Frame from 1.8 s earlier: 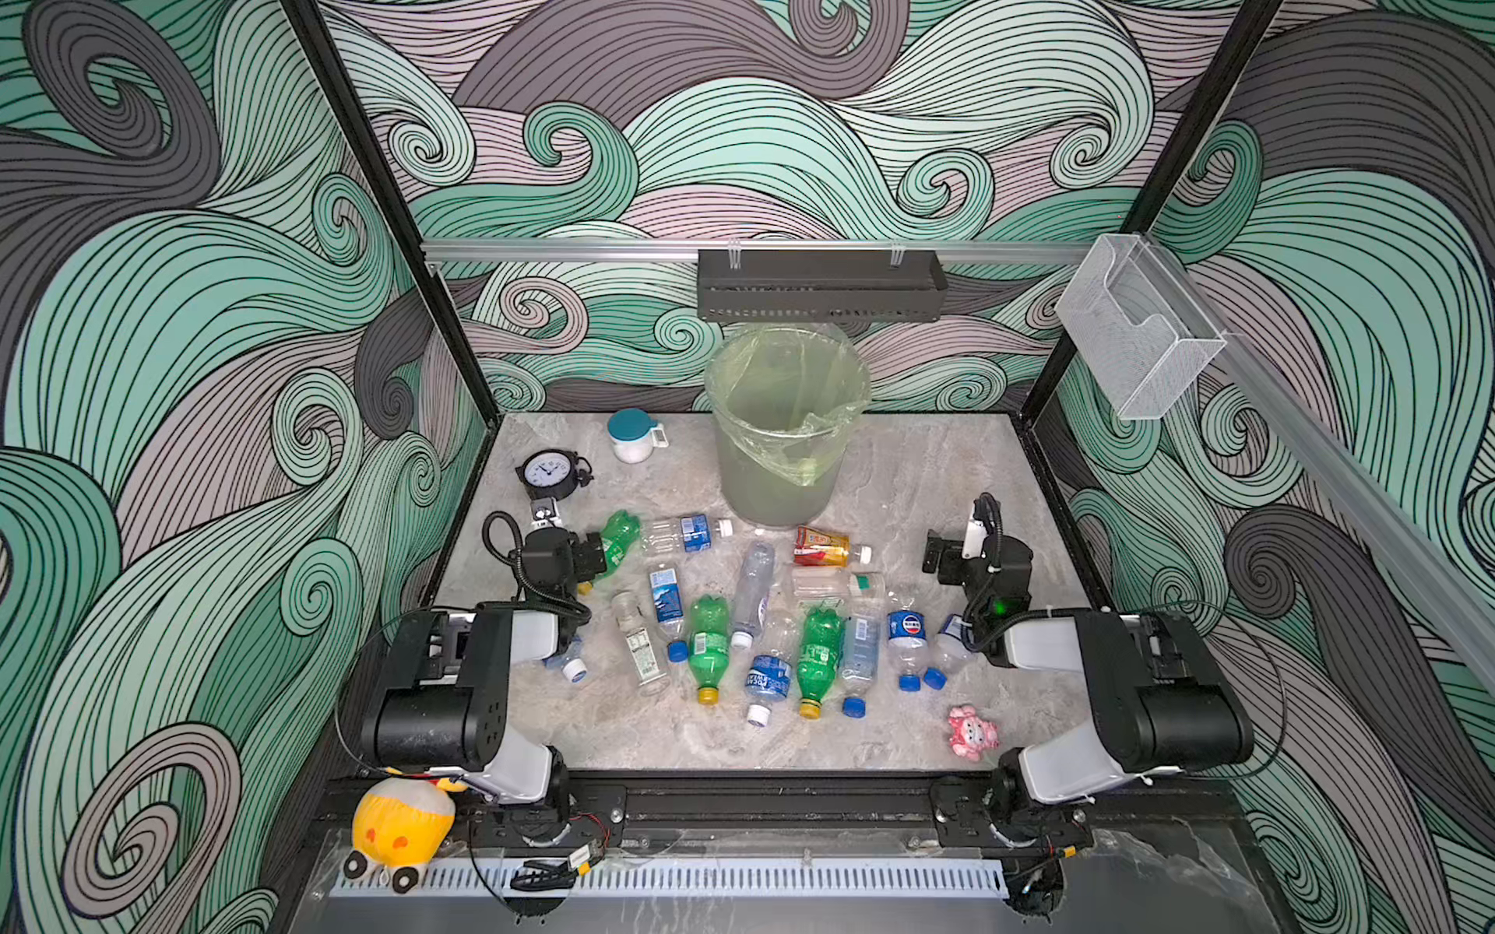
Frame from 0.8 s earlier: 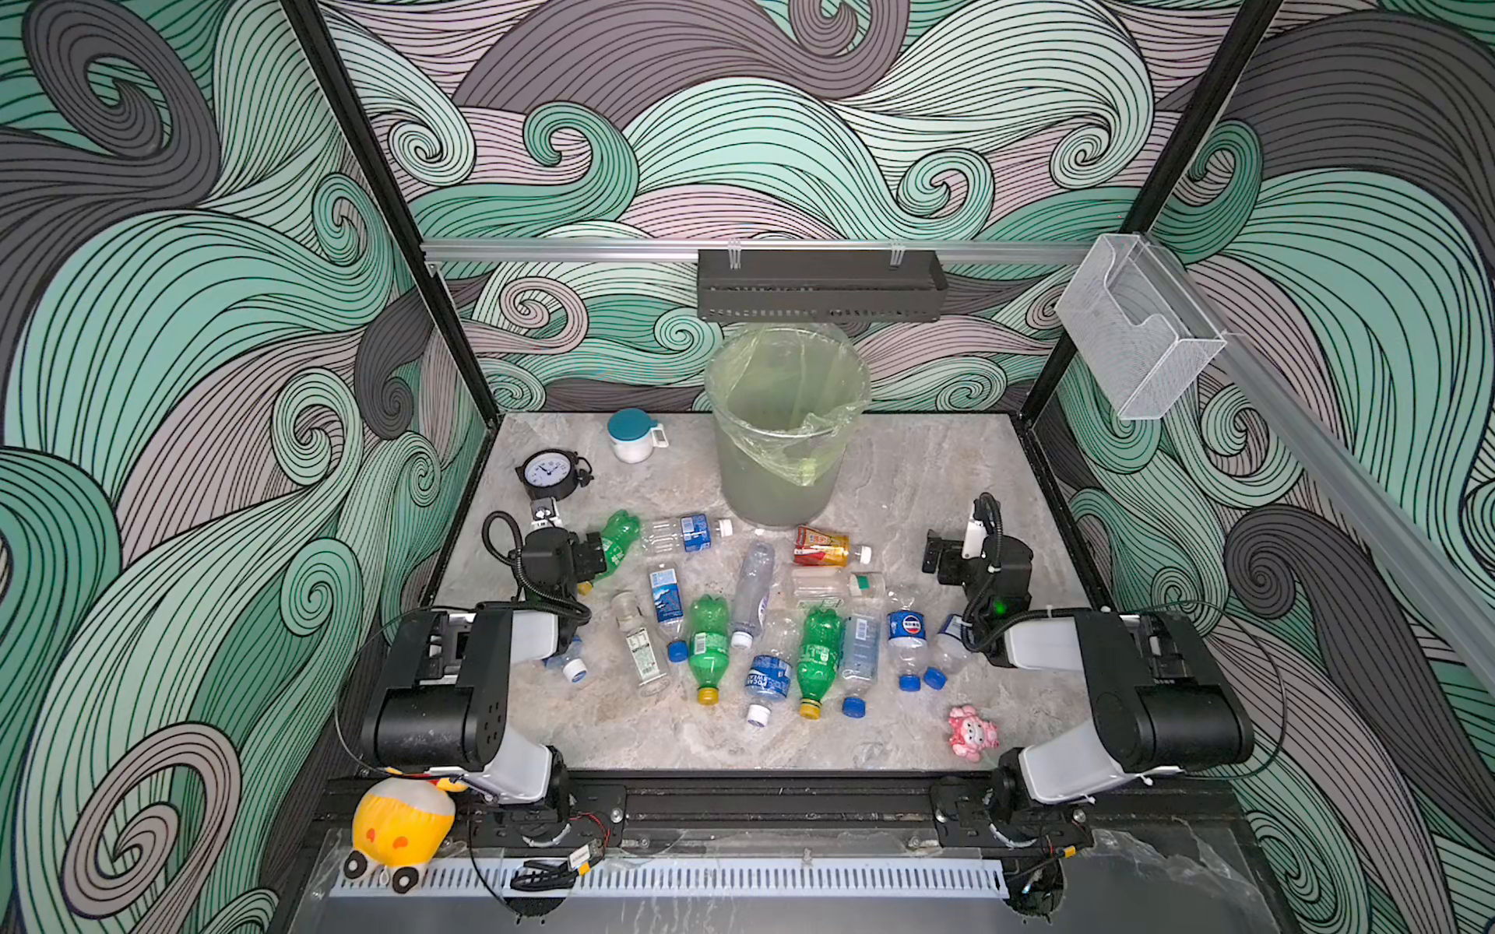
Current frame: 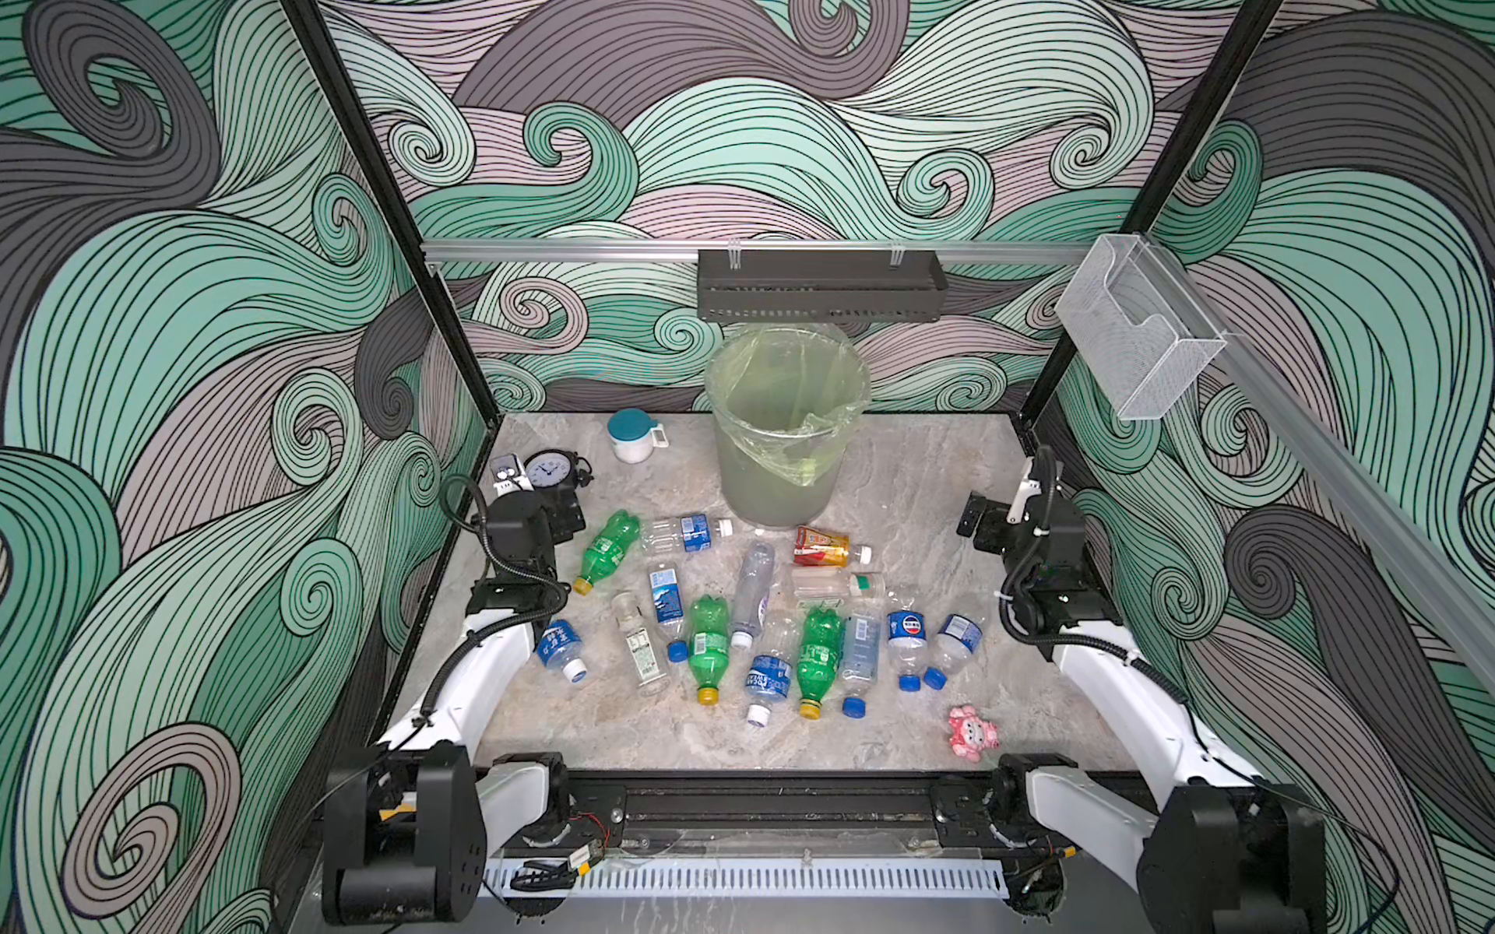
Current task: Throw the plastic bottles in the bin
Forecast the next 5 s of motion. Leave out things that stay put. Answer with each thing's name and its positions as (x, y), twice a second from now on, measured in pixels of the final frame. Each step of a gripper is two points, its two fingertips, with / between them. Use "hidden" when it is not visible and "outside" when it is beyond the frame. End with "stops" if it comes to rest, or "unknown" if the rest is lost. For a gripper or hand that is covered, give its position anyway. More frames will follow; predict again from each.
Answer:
blue-label bottle with blue cap: (953, 644) (953, 644) (953, 644) (953, 644) (955, 639) (950, 578) (859, 482) (778, 416) hidden hidden hidden
left gripper: (577, 497)/(582, 525) (579, 511)/(584, 542) (583, 538)/(589, 575) (584, 549)/(593, 590) (586, 556)/(597, 596) (586, 556)/(598, 598) (588, 557)/(600, 598) (589, 560)/(604, 600) (582, 568)/(595, 604) (575, 590)/(569, 623) (584, 619)/(541, 656)
right gripper: (972, 495)/(960, 532) (974, 525)/(962, 565) (964, 567)/(951, 605) (947, 608)/(970, 644) (943, 620)/(979, 649) (940, 560)/(968, 589) (874, 433)/(899, 467) (833, 368)/(858, 408) (864, 449)/(891, 493) (867, 498)/(891, 540) (869, 512)/(892, 554)

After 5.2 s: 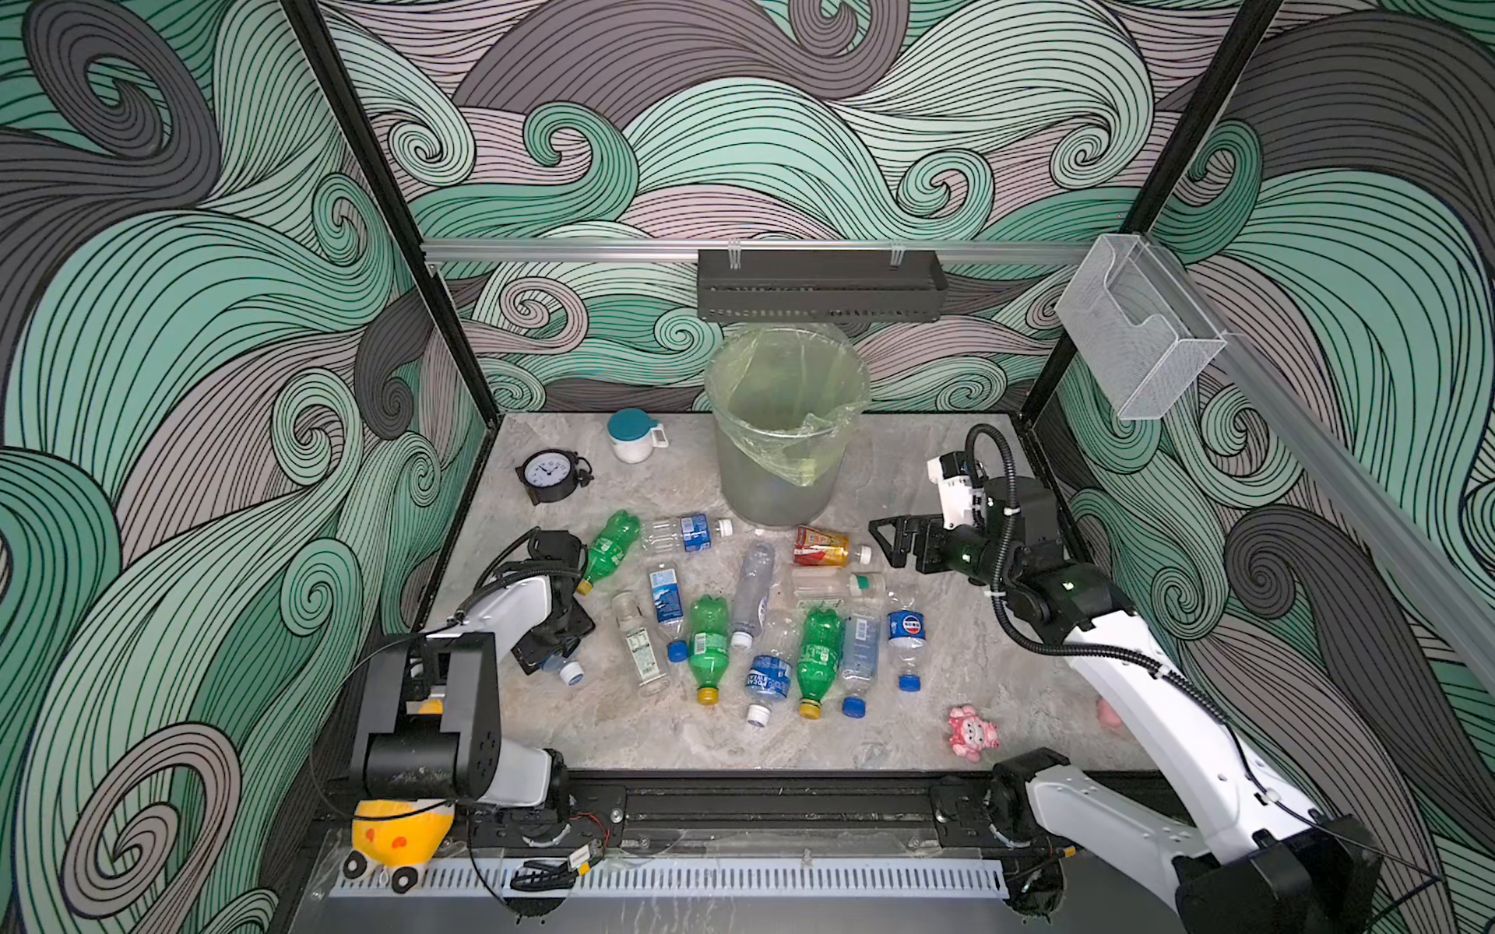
blue-label bottle with white cap: (554, 644) (555, 634) (549, 610) (554, 591) hidden hidden hidden hidden hidden hidden hidden
Pepsi bottle with blue cap: (906, 635) (906, 635) (906, 635) (906, 635) (906, 635) (906, 635) (906, 635) (906, 635) (905, 632) (908, 618) (910, 581)
left gripper: (586, 626)/(533, 665) (583, 618)/(537, 650) (578, 593)/(538, 624) (585, 560)/(560, 595) (652, 484)/(638, 517) (715, 412)/(715, 444) (648, 502)/(649, 546) (635, 533)/(637, 579) (630, 544)/(634, 591) (628, 548)/(632, 594) (626, 557)/(630, 604)
right gripper: (871, 523)/(895, 565) (875, 533)/(898, 575) (886, 550)/(904, 594) (888, 556)/(906, 598) (888, 557)/(905, 599) (888, 560)/(905, 601) (899, 585)/(916, 619) (898, 604)/(923, 629) (890, 611)/(924, 630) (894, 602)/(926, 619) (897, 557)/(927, 582)

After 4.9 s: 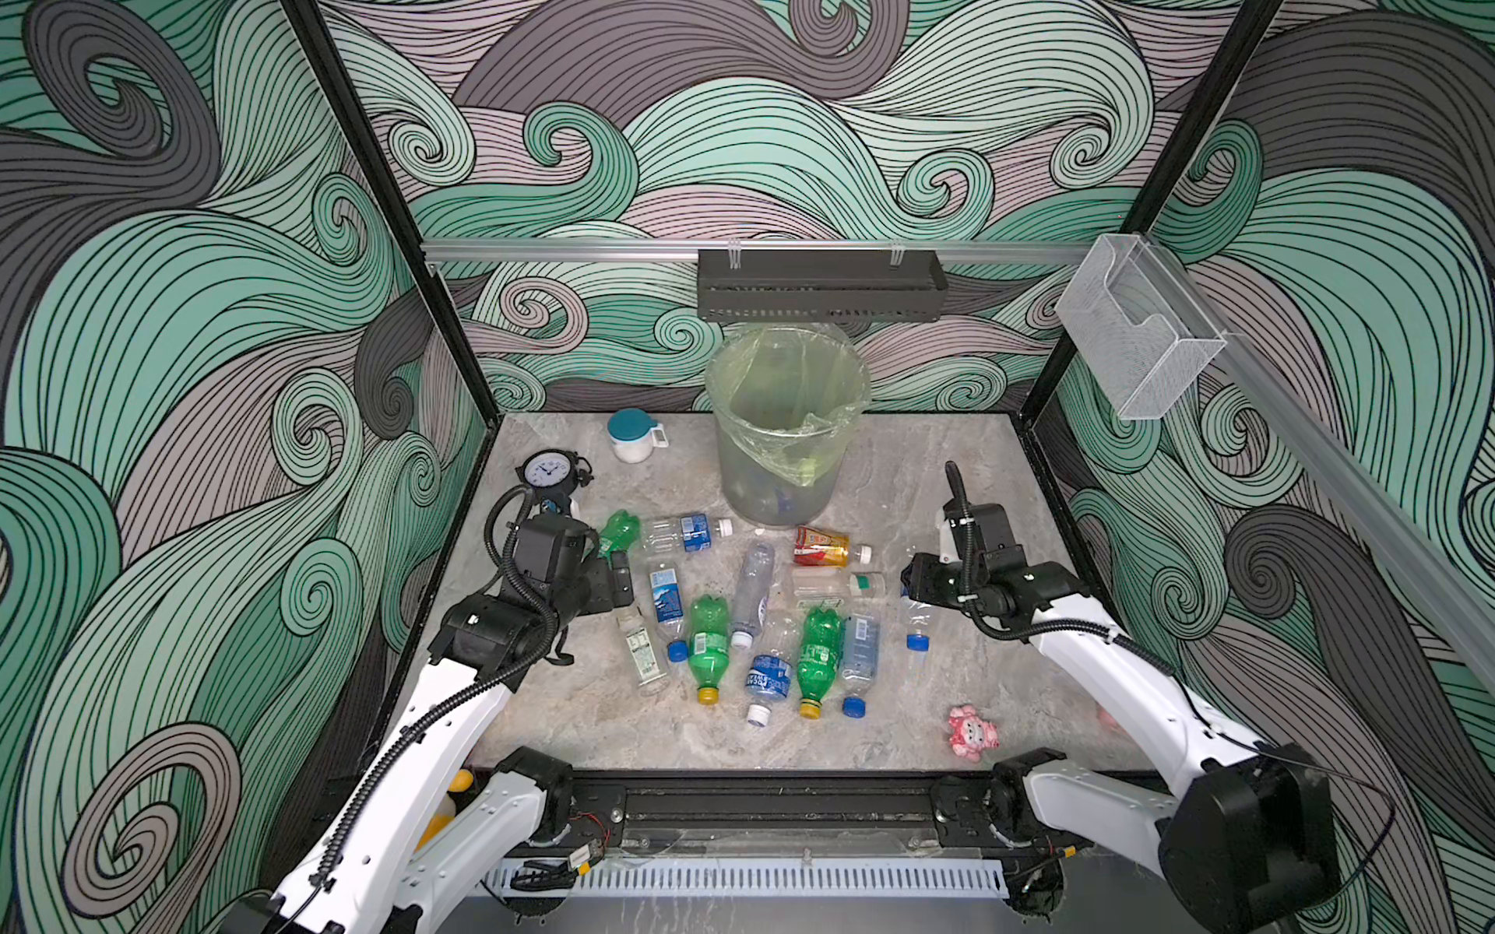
Pepsi bottle with blue cap: (916, 595) (875, 483) (820, 402) (778, 411) hidden hidden hidden hidden hidden hidden hidden
pale blue bottle with blue cap: (860, 656) (860, 656) (860, 656) (860, 656) (860, 656) (860, 656) (860, 656) (871, 654) (899, 654) (927, 626) (902, 549)
right gripper: (902, 574)/(932, 598) (864, 446)/(892, 477) (820, 336)/(846, 376) (871, 446)/(895, 488) (885, 567)/(902, 600) (869, 623)/(890, 649) (846, 631)/(879, 649) (853, 633)/(888, 647) (881, 630)/(916, 644) (913, 600)/(941, 623) (900, 514)/(925, 542)

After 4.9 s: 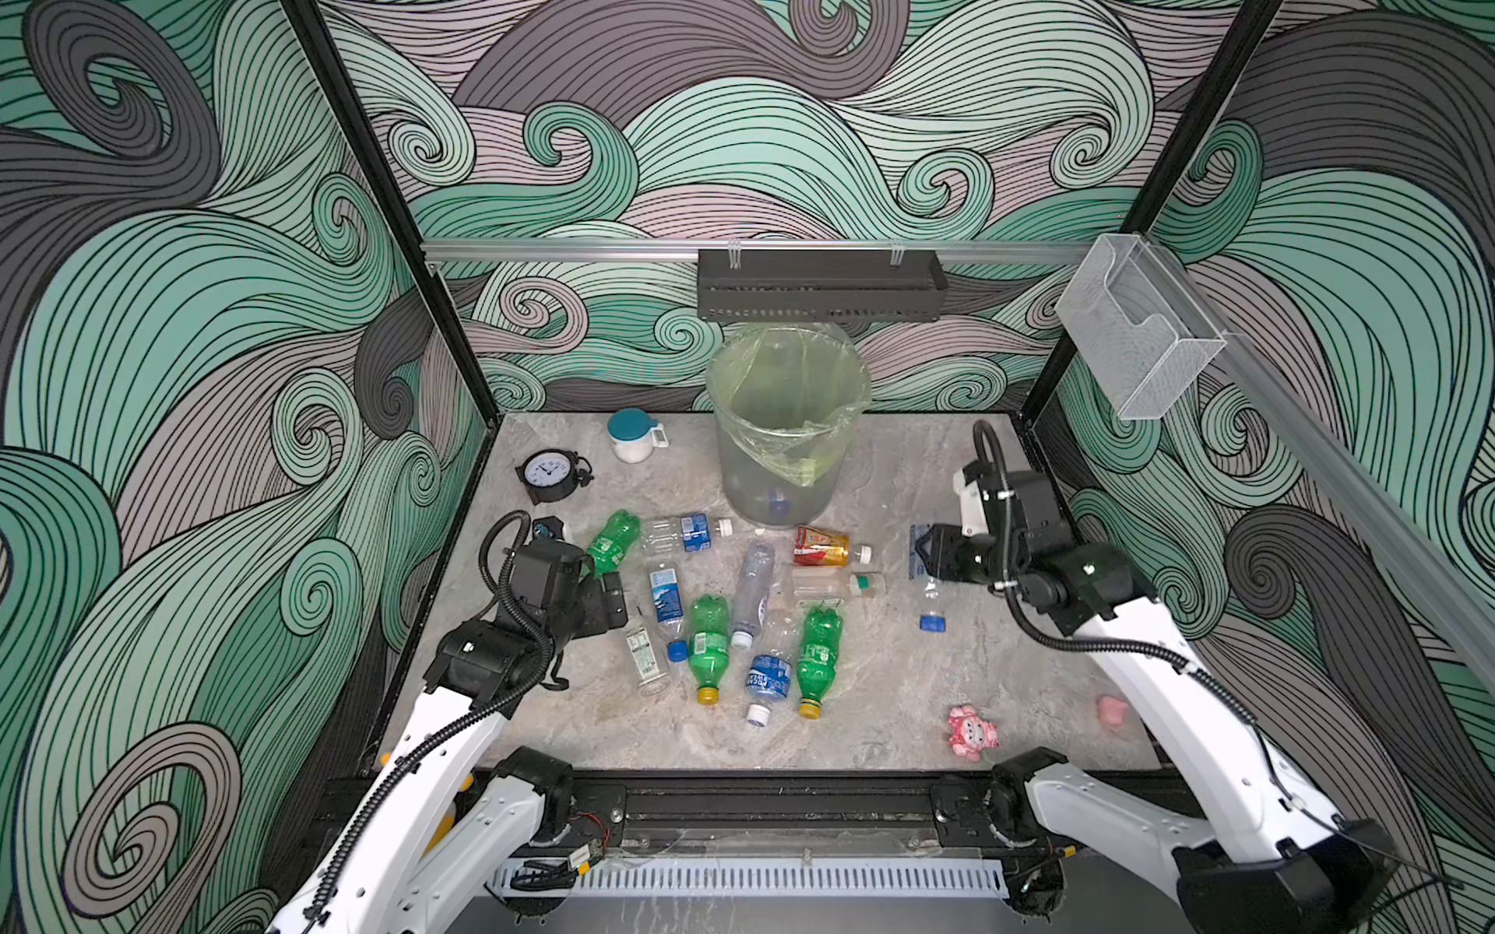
pale blue bottle with blue cap: (927, 574) (803, 446) (782, 426) stops
clear bottle with white-green label: (640, 642) (640, 642) (640, 642) (640, 642) (637, 644) (634, 645) (630, 647) (617, 637) (644, 496) (755, 422) hidden
left gripper: (617, 574)/(624, 623) (619, 576)/(628, 623) (623, 582)/(632, 629) (633, 589)/(642, 634) (639, 605)/(633, 644) (643, 623)/(619, 656) (646, 637)/(606, 665) (633, 631)/(595, 651) (662, 495)/(632, 517) (729, 386)/(729, 423) (687, 475)/(688, 519)
right gripper: (916, 544)/(941, 572) (836, 392)/(860, 424) (867, 476)/(890, 518) (878, 553)/(902, 594) (877, 570)/(899, 608) (875, 576)/(895, 613) (874, 581)/(892, 616) (875, 581)/(892, 616) (876, 583)/(892, 616) (870, 589)/(889, 622) (860, 608)/(882, 638)

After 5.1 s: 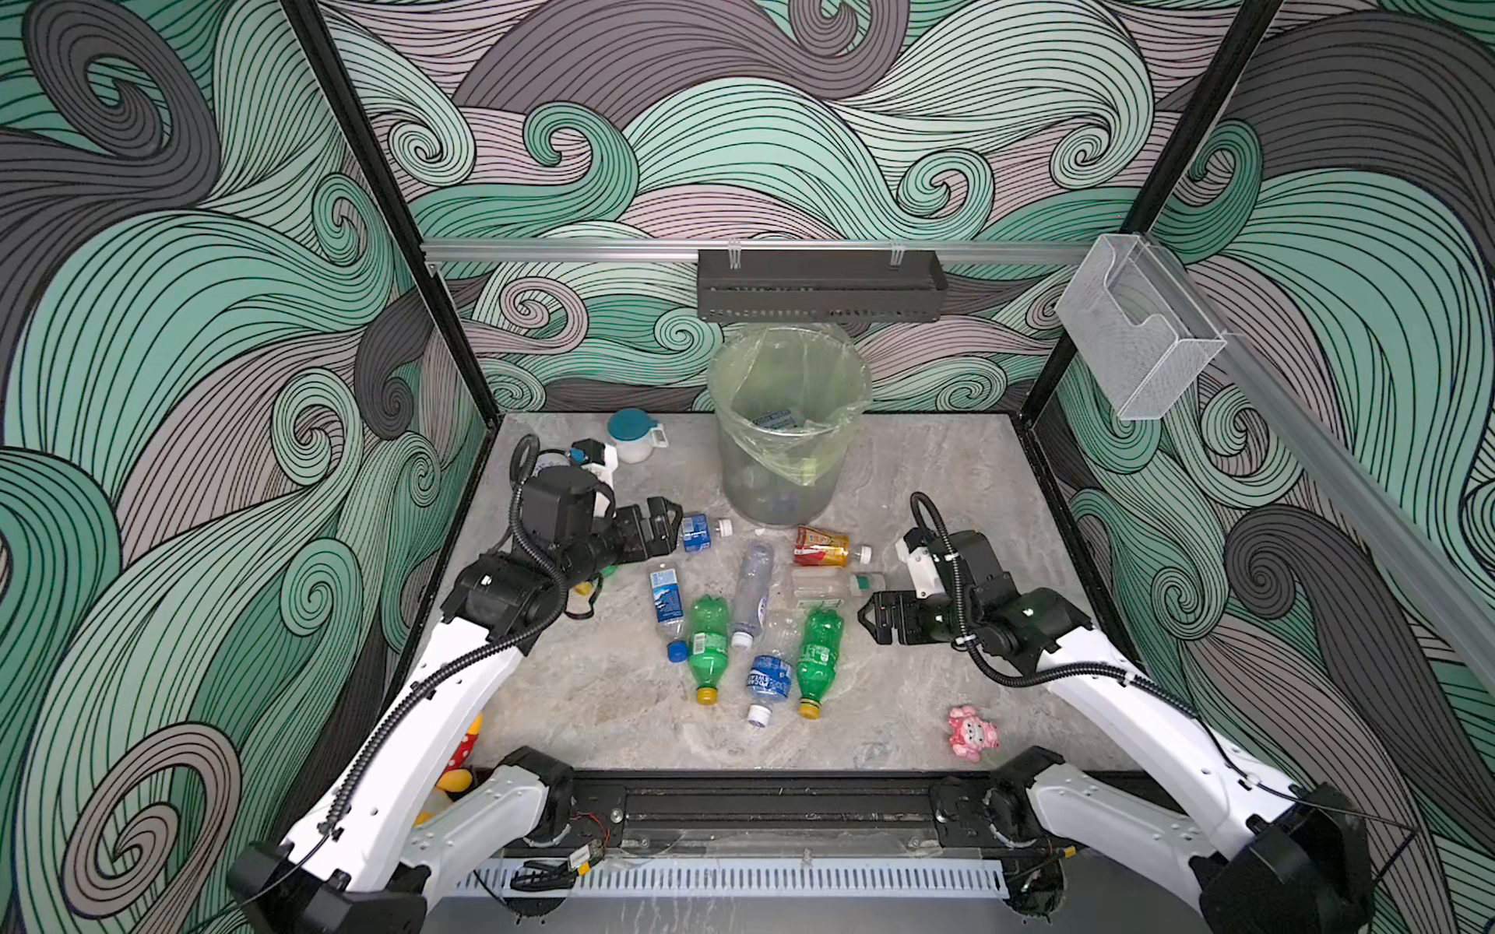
green bottle with yellow cap: (818, 656) (818, 656) (819, 658) (831, 657) (850, 646) (869, 630) (863, 512) (792, 390) hidden hidden hidden
left gripper: (673, 502)/(673, 546) (645, 549)/(645, 595) (635, 565)/(636, 614) (632, 572)/(634, 620) (633, 573)/(636, 620) (633, 574)/(638, 623) (636, 568)/(641, 617) (640, 558)/(647, 605) (628, 523)/(633, 567) (624, 518)/(626, 556) (638, 527)/(601, 543)
right gripper: (857, 612)/(881, 642) (846, 623)/(867, 649) (822, 628)/(847, 651) (814, 636)/(847, 651) (827, 632)/(865, 646) (848, 618)/(885, 636) (844, 498)/(879, 527) (801, 343)/(822, 385) (857, 460)/(888, 513) (860, 586)/(895, 635) (856, 592)/(895, 641)

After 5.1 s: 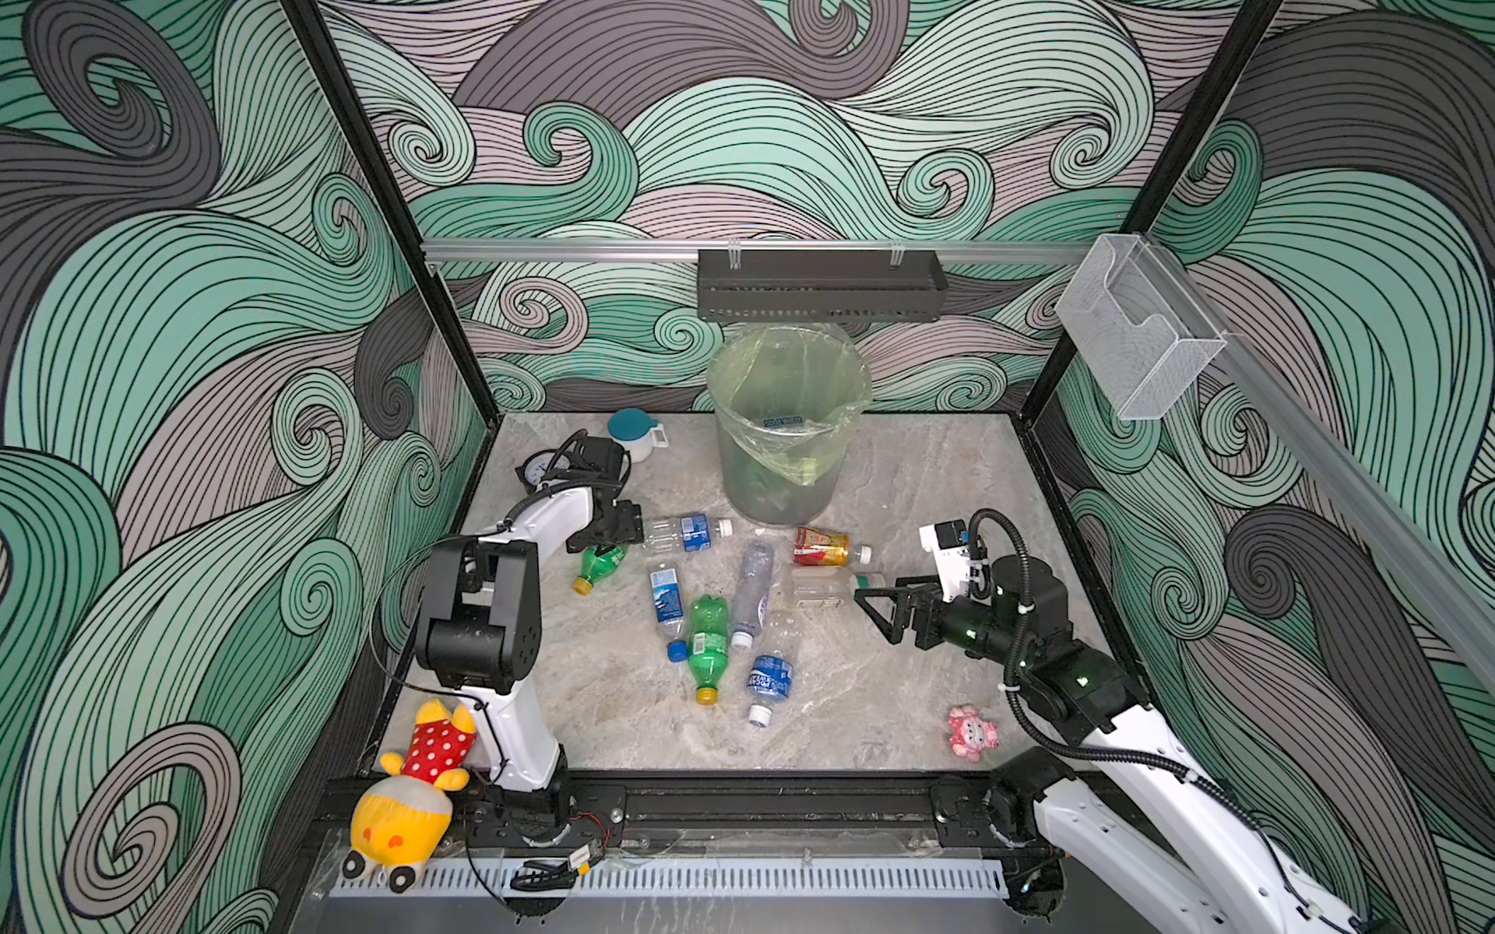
green bottle with yellow cap: (607, 549) (614, 549) (600, 563) (608, 537) (637, 492) (785, 379) (791, 412) stops
left gripper: (640, 528)/(598, 542) (638, 539)/(586, 551) (624, 551)/(579, 563) (628, 526)/(590, 544) (654, 479)/(624, 501) (754, 340)/(746, 384) (688, 461)/(681, 507) (642, 553)/(642, 603) (622, 583)/(623, 635) stops
right gripper: (855, 593)/(895, 642) (853, 593)/(892, 640) (855, 588)/(890, 635) (850, 593)/(883, 634) (846, 597)/(875, 633) (847, 597)/(874, 632) (846, 590)/(871, 624) (829, 587)/(856, 617) (811, 594)/(842, 618) (806, 595)/(836, 616) (804, 607)/(832, 630)

